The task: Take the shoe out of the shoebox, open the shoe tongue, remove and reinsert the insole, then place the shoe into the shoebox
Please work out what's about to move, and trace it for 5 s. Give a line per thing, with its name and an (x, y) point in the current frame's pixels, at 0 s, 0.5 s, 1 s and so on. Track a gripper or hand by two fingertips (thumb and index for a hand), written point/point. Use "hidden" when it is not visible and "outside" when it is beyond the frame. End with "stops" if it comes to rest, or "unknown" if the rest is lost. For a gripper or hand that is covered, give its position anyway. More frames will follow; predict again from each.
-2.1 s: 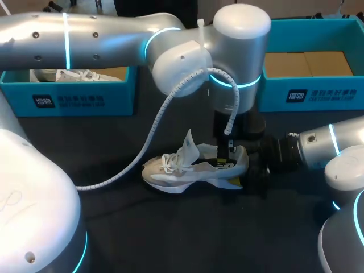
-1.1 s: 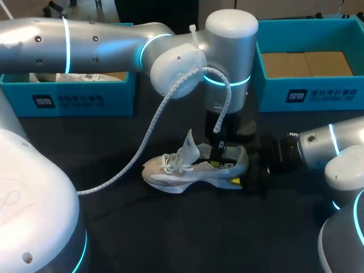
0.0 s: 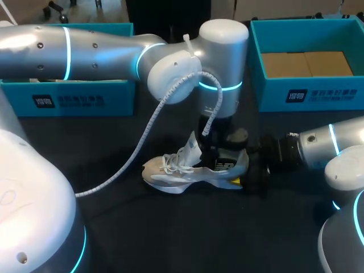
robot's left gripper: (210, 169)/(207, 176) (212, 168)/(205, 181) (210, 169)/(207, 176) (207, 170)/(206, 171) (202, 165)/(201, 165) (198, 161)/(198, 161) (202, 160)/(201, 161) (209, 161)/(209, 162) (209, 159)/(208, 159) (215, 155)/(214, 156) (219, 151)/(219, 152)

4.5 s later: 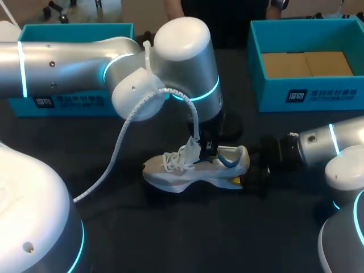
blue insole: (200, 164) (202, 163) (203, 163) (202, 161) (201, 160) (201, 159) (200, 158) (200, 158) (201, 158) (205, 158) (205, 156)
robot's left gripper: (215, 155)/(214, 156) (219, 151)/(219, 152) (229, 149)/(229, 150) (231, 147)/(231, 152) (220, 140)/(218, 153) (211, 141)/(208, 155) (200, 145)/(197, 160) (207, 140)/(204, 157) (219, 137)/(218, 152) (224, 142)/(224, 143) (223, 142)/(223, 143)

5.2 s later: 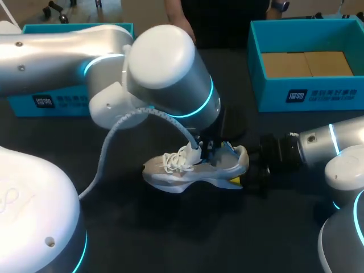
blue insole: (203, 156) (200, 156) (202, 156) (206, 157) (211, 158) (213, 159) (216, 158) (222, 153) (231, 141) (229, 128) (222, 124)
hand on the left: (195, 44)/(182, 53) (194, 46)/(181, 55) (194, 47)/(181, 55) (194, 47)/(181, 55) (194, 47)/(181, 55) (194, 47)/(181, 55) (193, 46)/(181, 54) (186, 42)/(174, 49) (152, 24)/(142, 31) outside outside
hand on the right: (260, 35)/(268, 44) (260, 35)/(268, 44) (260, 35)/(268, 44) (260, 35)/(268, 44) (260, 35)/(268, 44) (260, 35)/(268, 44) (258, 33)/(266, 43) (250, 31)/(258, 41) (225, 28)/(230, 36) outside outside
robot's left gripper: (219, 143)/(219, 144) (211, 143)/(211, 147) (213, 138)/(212, 152) (219, 135)/(219, 149) (222, 134)/(222, 147) (222, 138)/(222, 143) (224, 137)/(225, 139) (232, 131)/(232, 133) (246, 121)/(246, 123) (251, 105)/(251, 107) (241, 102)/(242, 103)

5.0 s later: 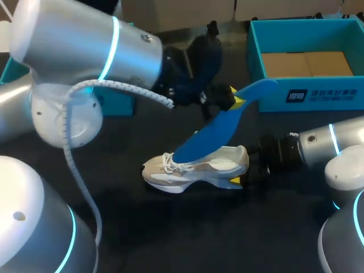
blue insole: (222, 124) (220, 124) (226, 98) (230, 77) (221, 70) (213, 71) (210, 73) (211, 75) (217, 90) (215, 94) (213, 95)
robot's left gripper: (241, 102)/(242, 103) (237, 102)/(238, 104) (240, 71)/(241, 72) (240, 43)/(241, 43) (231, 38)/(231, 38) (212, 25)/(212, 25) (214, 28)/(214, 28) (213, 29)/(213, 29) (221, 51)/(221, 51) (218, 57)/(217, 57) (216, 58)/(216, 57)

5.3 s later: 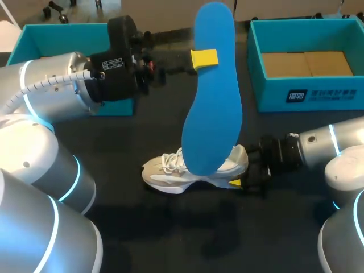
robot's right gripper: (230, 183)/(229, 158) (240, 184)/(239, 160) (245, 179)/(244, 154) (243, 172)/(243, 146) (243, 171)/(244, 146) (241, 166)/(243, 140) (237, 163)/(239, 136) (234, 162)/(235, 135) (232, 162)/(231, 134) (231, 162)/(230, 134) (227, 152)/(225, 125)

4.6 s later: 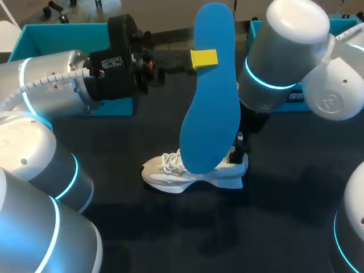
white and beige sneaker: (196, 169) (196, 169) (196, 169) (196, 169) (195, 166) (194, 159) (195, 152) (195, 145) (199, 138) (202, 134) (204, 135)
robot's right gripper: (231, 162)/(230, 134) (226, 153)/(224, 127) (212, 158)/(211, 134) (209, 162)/(209, 147) (208, 156)/(208, 155) (208, 148)/(209, 147) (208, 141)/(209, 140) (213, 143)/(214, 143) (213, 144)/(214, 144) (213, 147)/(214, 147) (214, 149)/(215, 149)

